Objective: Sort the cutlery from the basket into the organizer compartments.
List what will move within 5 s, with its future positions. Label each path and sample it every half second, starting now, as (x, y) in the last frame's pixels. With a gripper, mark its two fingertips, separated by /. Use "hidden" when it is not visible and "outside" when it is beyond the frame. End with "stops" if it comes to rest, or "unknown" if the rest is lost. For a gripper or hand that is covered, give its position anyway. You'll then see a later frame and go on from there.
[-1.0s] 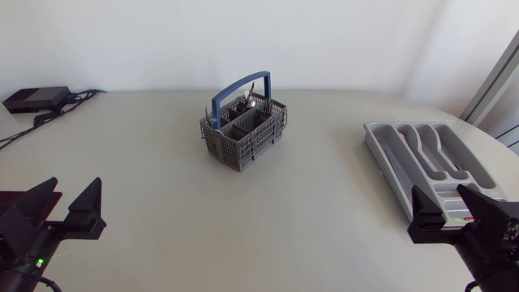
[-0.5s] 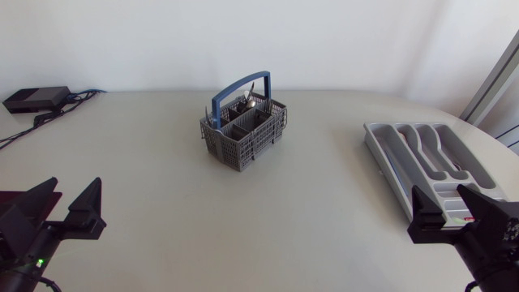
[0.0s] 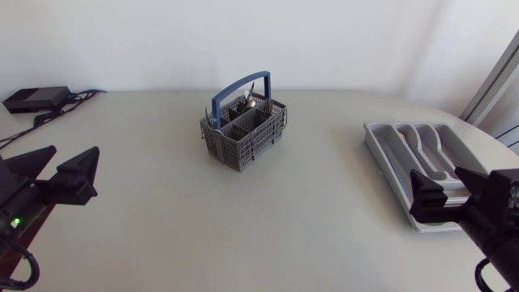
gray cutlery basket with blue handle: (243, 128) (243, 128) (243, 128) (243, 128) (239, 130) (216, 164) (215, 166) (214, 169) (213, 170) (213, 170) (222, 171)
robot's left gripper: (61, 153)/(106, 155) (126, 126)/(161, 139) (190, 89)/(217, 102) (211, 105)/(227, 113) (219, 111)/(223, 113) (186, 152)/(190, 155) (148, 135)/(172, 148) (117, 166)/(123, 170) (144, 193)/(145, 193) (162, 192)/(162, 192) (174, 179)/(174, 179)
robot's right gripper: (408, 172)/(455, 171) (379, 172)/(420, 168) (356, 177)/(391, 167) (354, 178)/(388, 169) (354, 178)/(389, 168) (354, 177)/(389, 166) (333, 175)/(364, 162) (311, 147)/(315, 146) (280, 140)/(281, 140) (260, 140)/(260, 140) (265, 150)/(265, 150)

